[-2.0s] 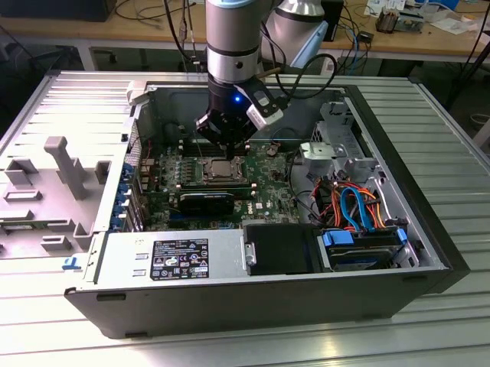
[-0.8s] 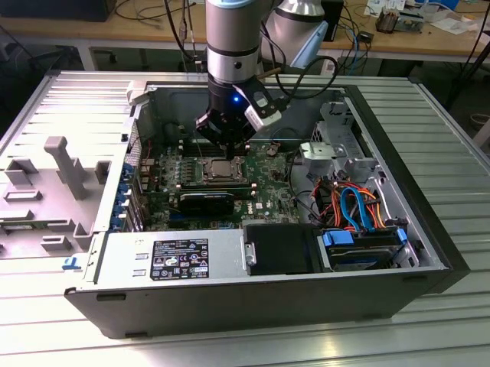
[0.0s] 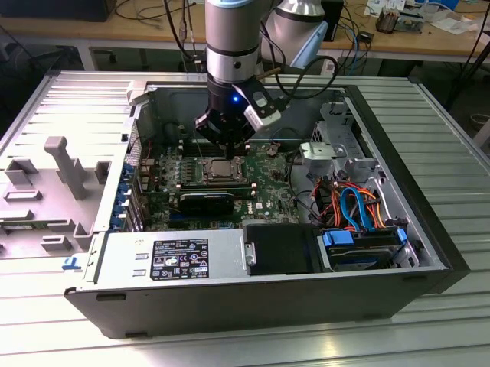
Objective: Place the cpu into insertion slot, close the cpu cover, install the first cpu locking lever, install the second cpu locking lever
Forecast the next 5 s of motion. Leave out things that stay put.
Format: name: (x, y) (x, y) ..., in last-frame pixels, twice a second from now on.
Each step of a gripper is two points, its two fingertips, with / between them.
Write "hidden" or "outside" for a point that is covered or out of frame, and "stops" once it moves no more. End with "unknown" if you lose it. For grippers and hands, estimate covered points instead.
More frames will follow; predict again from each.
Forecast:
gripper: (229, 156)/(229, 156) (227, 156)/(227, 156) (223, 156)/(222, 156) (220, 156)/(220, 156) (219, 155)/(218, 155) (217, 154)/(217, 154) (213, 154)/(213, 154) (210, 153)/(209, 153) (205, 153)/(205, 153) (199, 152)/(198, 152) (191, 150)/(191, 150)

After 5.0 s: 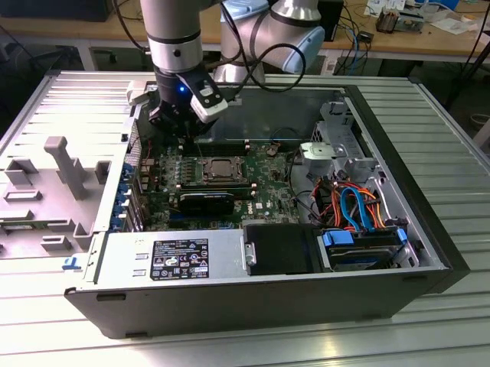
metal cpu locking lever: (198, 147) (198, 147) (198, 147) (198, 147) (199, 147) (202, 147) (212, 149) (216, 149) stops
gripper: (191, 150)/(191, 150) (189, 147)/(189, 147) (188, 142)/(188, 142) (189, 137)/(188, 137) (189, 136)/(188, 136) (194, 136)/(194, 136) (202, 136)/(202, 136) (203, 137)/(203, 137) (203, 139)/(203, 139) stops

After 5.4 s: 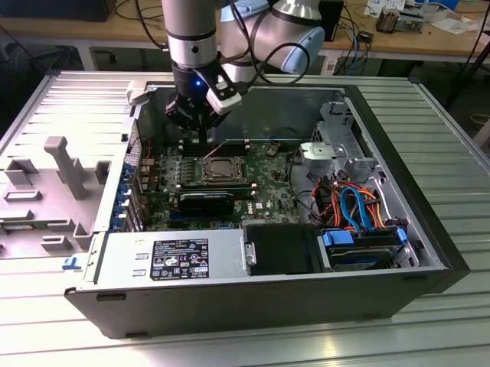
gripper: (203, 142)/(203, 142) (203, 144)/(203, 144) (203, 147)/(203, 147) (204, 149)/(203, 149) (204, 152)/(204, 152) (204, 154)/(204, 154) (205, 156)/(204, 156) (207, 156)/(207, 156) (211, 157)/(211, 157) (214, 157)/(214, 157) (218, 157)/(218, 157)

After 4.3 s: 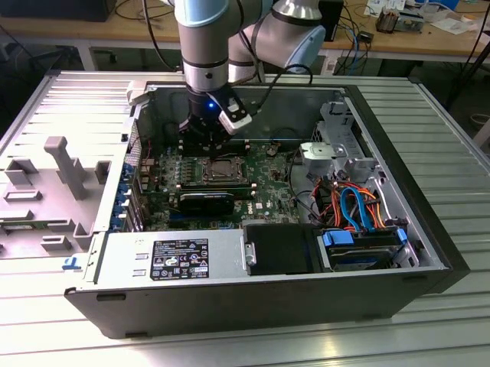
gripper: (213, 157)/(213, 157) (216, 157)/(216, 157) (221, 157)/(220, 157) (225, 157)/(224, 158) (230, 158)/(229, 158) (233, 158)/(233, 158) (234, 157)/(233, 157) (234, 155)/(234, 155) (234, 154)/(234, 154) (234, 158)/(234, 158) (235, 163)/(235, 163)

